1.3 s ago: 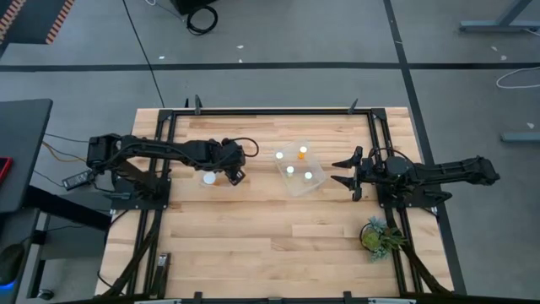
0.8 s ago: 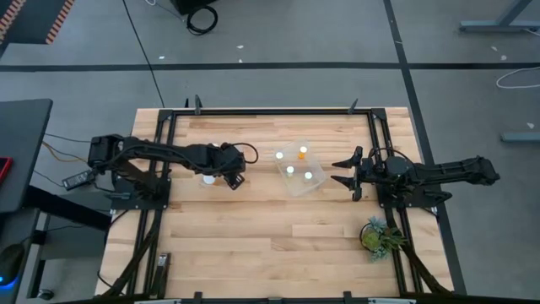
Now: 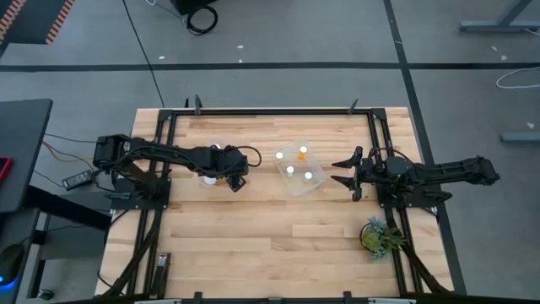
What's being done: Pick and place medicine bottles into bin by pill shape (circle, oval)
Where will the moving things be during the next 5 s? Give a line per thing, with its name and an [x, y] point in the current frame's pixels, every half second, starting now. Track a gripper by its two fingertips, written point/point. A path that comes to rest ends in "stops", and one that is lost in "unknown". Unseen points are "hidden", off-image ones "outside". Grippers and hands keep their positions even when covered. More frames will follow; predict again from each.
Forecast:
robot's left gripper: [228, 162]/[236, 172] [228, 156]/[236, 168] [229, 157]/[235, 169] [233, 176]/[235, 187] [227, 182]/[227, 191] [221, 190]/[220, 194] [217, 201]/[217, 202] [211, 204]/[210, 206] stops

